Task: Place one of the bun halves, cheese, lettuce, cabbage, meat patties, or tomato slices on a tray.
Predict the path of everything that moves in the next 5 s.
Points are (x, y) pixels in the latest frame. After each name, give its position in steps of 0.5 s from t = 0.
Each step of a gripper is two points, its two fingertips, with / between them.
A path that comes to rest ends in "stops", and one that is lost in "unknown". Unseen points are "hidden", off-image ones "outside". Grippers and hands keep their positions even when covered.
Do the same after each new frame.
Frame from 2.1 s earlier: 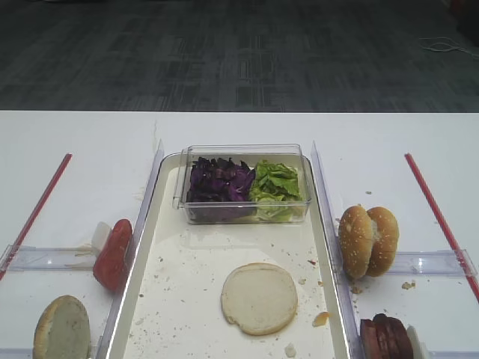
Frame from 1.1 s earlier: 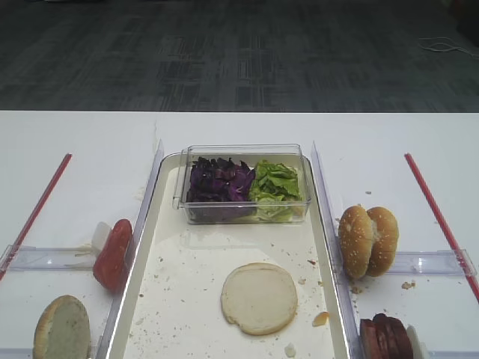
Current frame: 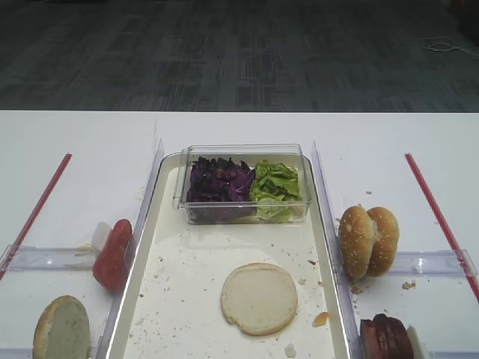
robot's right gripper: outside outside outside (434, 193)/outside (413, 161)/(457, 160) (384, 145)/(426, 144) (296, 158)/(334, 149) (259, 166)/(296, 154) (257, 184)/(292, 171) (258, 192)/(289, 181) (264, 199)/(285, 191)

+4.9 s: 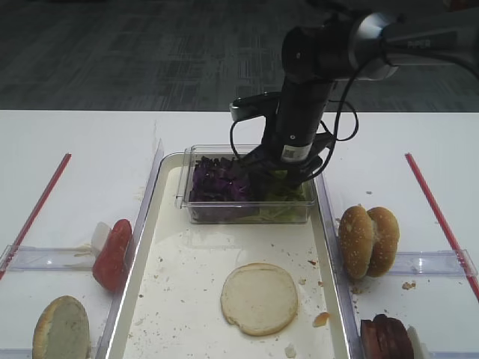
green lettuce leaf: (279, 183) (277, 185) (276, 167) (276, 149) (278, 144) (306, 208) (315, 235) (294, 253) (267, 269) (263, 284) (263, 293)
robot's right gripper: (259, 200)/(286, 189) (275, 195)/(277, 194) (271, 165)/(273, 164) (270, 138)/(272, 137) (274, 135)/(276, 134) (304, 201)/(307, 199) (316, 234)/(319, 232) (299, 240)/(301, 239) (261, 265)/(263, 263) (260, 287)/(262, 285) (259, 287)/(261, 285)

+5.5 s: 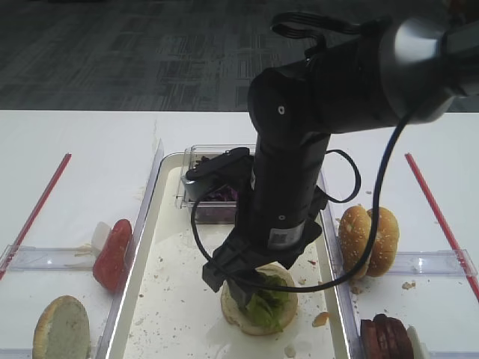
robot's right gripper: (243, 301)/(275, 273) (238, 306)/(280, 269) (231, 265)/(278, 230) (234, 258)/(281, 223) (247, 249)/(293, 214) (352, 179)/(403, 167) (459, 164)/outside (452, 165)/outside (463, 192)/outside outside outside

